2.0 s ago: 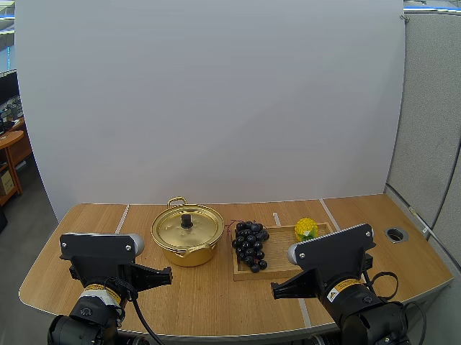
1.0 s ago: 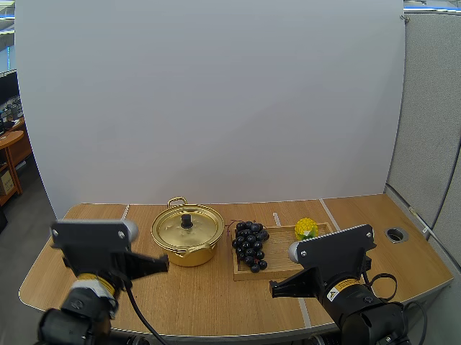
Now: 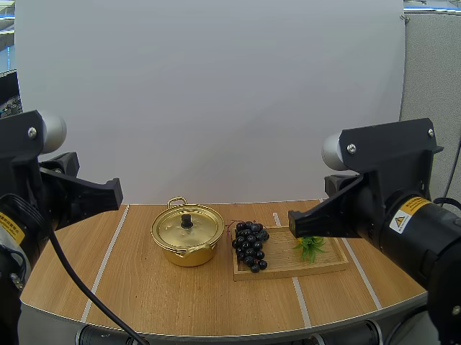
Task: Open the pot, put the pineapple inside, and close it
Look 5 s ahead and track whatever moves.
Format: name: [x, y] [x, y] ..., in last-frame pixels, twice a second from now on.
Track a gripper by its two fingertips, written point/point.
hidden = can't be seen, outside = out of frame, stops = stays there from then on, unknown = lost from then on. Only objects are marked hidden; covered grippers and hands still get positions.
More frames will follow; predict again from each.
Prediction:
gold pot lid with black knob: [187, 226] [187, 226] [187, 226] [187, 226] [187, 226] [187, 226] [187, 226] [187, 226] [187, 226] [186, 215] [181, 148]
robot's left gripper: [72, 156]/[72, 156] [112, 175]/[112, 175] [140, 177]/[140, 177] [131, 181]/[164, 187] [135, 176]/[173, 192] [167, 191]/[194, 206] [174, 198]/[198, 209] [175, 206]/[198, 217] [175, 210]/[198, 220] [183, 212]/[191, 215] [180, 137]/[190, 142]
robot's right gripper: [333, 181]/[333, 181] [340, 210]/[340, 210] [335, 217]/[335, 217] [329, 220]/[337, 218] [313, 217]/[357, 207] [312, 213]/[356, 204] stops

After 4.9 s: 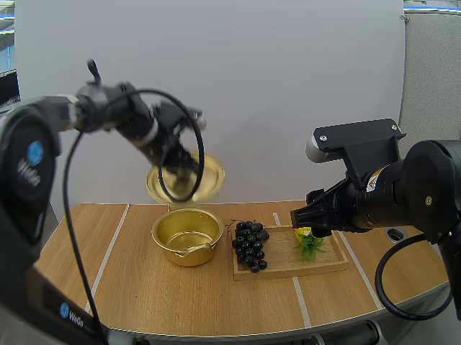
gold pot lid with black knob: [185, 179] [166, 23] hidden hidden hidden hidden hidden hidden hidden hidden hidden
small yellow toy pineapple: [308, 238] [308, 238] [308, 238] [308, 238] [308, 238] [308, 238] [308, 238] [308, 238] [305, 227] [300, 213] [285, 194]
robot's left gripper: [182, 163]/[192, 167] [159, 4]/[172, 9] outside stops
robot's right gripper: [312, 212]/[356, 203] [312, 212]/[356, 203] [312, 212]/[356, 203] [310, 201]/[354, 196] [289, 202]/[325, 199] [299, 193]/[331, 191] [295, 207]/[325, 205] [292, 219]/[321, 216] [290, 228]/[318, 225] [291, 234]/[319, 231] [268, 185]/[295, 180]

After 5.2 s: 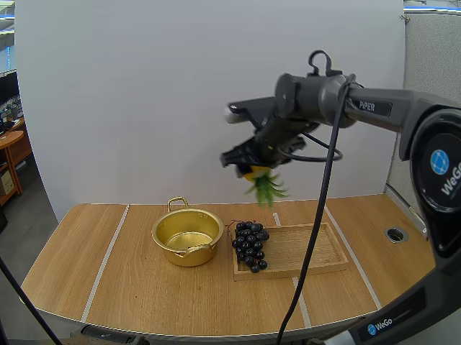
small yellow toy pineapple: [261, 180] [192, 179] [186, 213] [187, 221] [189, 229] [187, 234] stops
robot's right gripper: [235, 170]/[263, 163] [166, 171]/[194, 161] [163, 208]/[187, 197] [165, 226]/[187, 214] [167, 230]/[188, 217] [169, 221]/[193, 208] [167, 166]/[199, 154] [199, 135]/[238, 121] [261, 191]/[264, 189] [278, 242]/[278, 242] [290, 235]/[290, 235]

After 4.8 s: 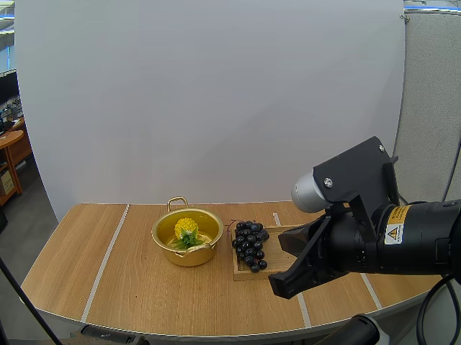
gold pot lid with black knob: hidden hidden [165, 25] [174, 114] [182, 183] [187, 199] [188, 213] [187, 224] stops
robot's left gripper: outside outside outside [173, 113]/[183, 119] [179, 180]/[188, 184] [187, 191]/[195, 196] [185, 197]/[193, 202] [186, 213]/[194, 218] [186, 215]/[194, 220] [179, 209]/[199, 223] [170, 103]/[197, 123]

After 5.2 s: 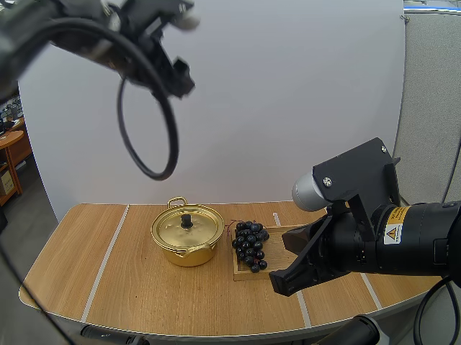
robot's left gripper: [161, 56]/[192, 81] [127, 3]/[176, 39] [86, 46]/[149, 87] [106, 152]/[153, 182] [138, 197]/[140, 198] [132, 172]/[132, 172] [128, 190]/[128, 190] [134, 213]/[134, 213] [144, 242]/[144, 242] [145, 247]/[146, 247] [146, 247]/[146, 247]
robot's right gripper: [291, 236]/[291, 236] [291, 236]/[291, 236] [291, 236]/[291, 236] [295, 234]/[295, 234] [297, 233]/[297, 233] [314, 195]/[314, 195] [303, 207]/[303, 207] [301, 243]/[301, 243] [309, 256]/[309, 256] stops

